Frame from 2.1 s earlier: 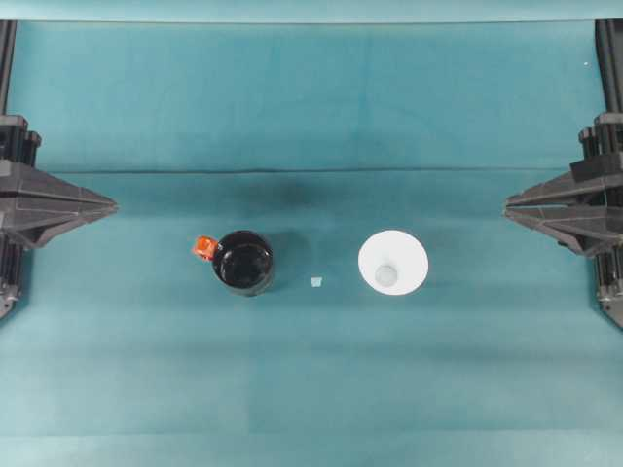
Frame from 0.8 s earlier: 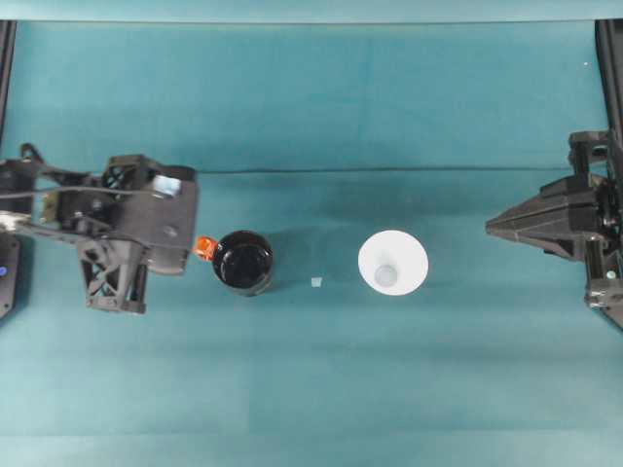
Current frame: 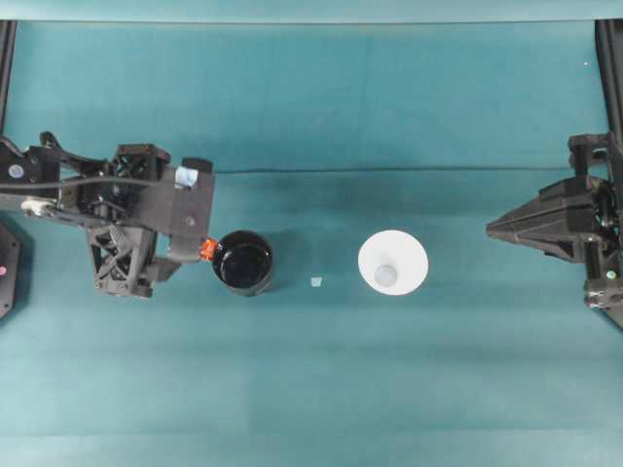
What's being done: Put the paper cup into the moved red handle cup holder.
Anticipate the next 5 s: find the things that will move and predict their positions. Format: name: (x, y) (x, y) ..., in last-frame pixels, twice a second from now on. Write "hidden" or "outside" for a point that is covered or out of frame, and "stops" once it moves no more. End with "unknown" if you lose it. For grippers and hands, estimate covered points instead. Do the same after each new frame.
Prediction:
black cup holder with red handle: (240, 262) (240, 262) (240, 262) (240, 262) (240, 262) (242, 261) (247, 255) (263, 249) (302, 258) (310, 269) (313, 270)
robot's left gripper: (175, 239) (186, 245) (204, 251) (214, 252) (211, 252) (211, 252) (211, 249) (213, 240) (255, 260) (269, 273) (269, 278)

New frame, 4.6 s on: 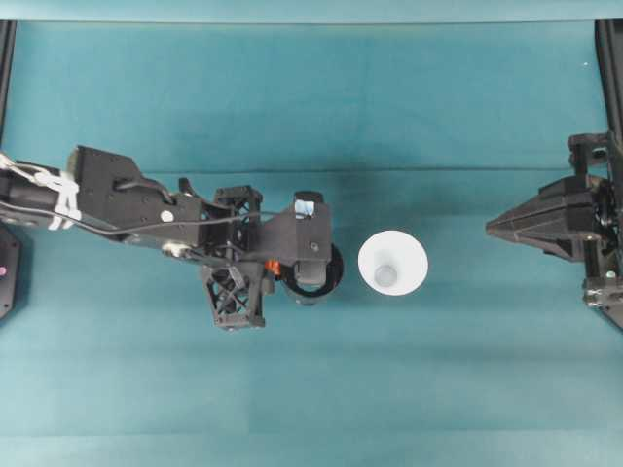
robot's left gripper: (269, 274) (269, 278) (278, 275) (276, 269) (274, 268) (218, 255) (187, 256) (179, 257) stops
robot's right gripper: (511, 227) (511, 227) (511, 227) (511, 227) (511, 227) (506, 224) (473, 221) (432, 216) (419, 230) (406, 237) (406, 243)

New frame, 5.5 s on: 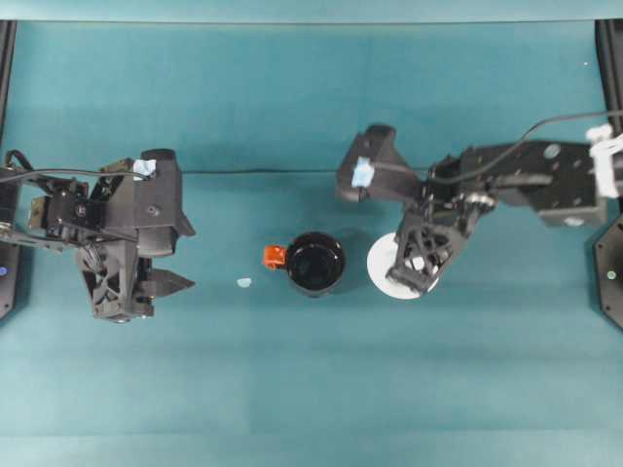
white paper cup: (403, 266) (355, 224) (322, 237) (317, 254) (320, 257) (323, 255) (324, 256) (320, 265) stops
robot's left gripper: (181, 258) (179, 258) (178, 258) (178, 259) (178, 258) (172, 260) (167, 260) (166, 260) (166, 260) (166, 260) (160, 258)
robot's right gripper: (415, 241) (372, 198) (335, 211) (329, 228) (331, 232) (329, 240) (324, 243) (301, 236) (320, 235) (347, 235) (386, 236)

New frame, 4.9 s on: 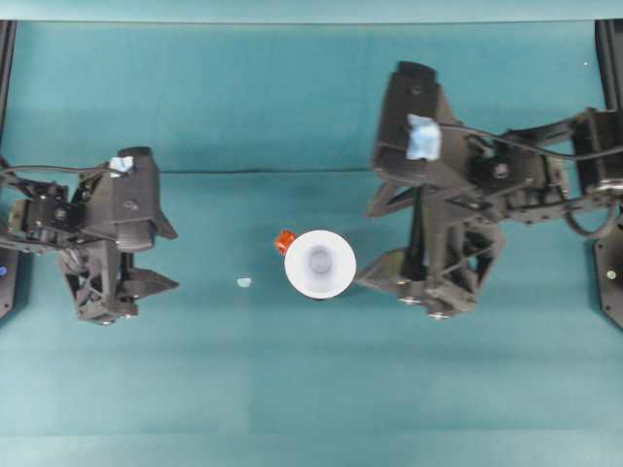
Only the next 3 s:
robot's left gripper: (164, 260) (154, 254) (150, 253) (130, 245) (123, 243) stops
robot's right gripper: (377, 236) (399, 234) (407, 234) stops

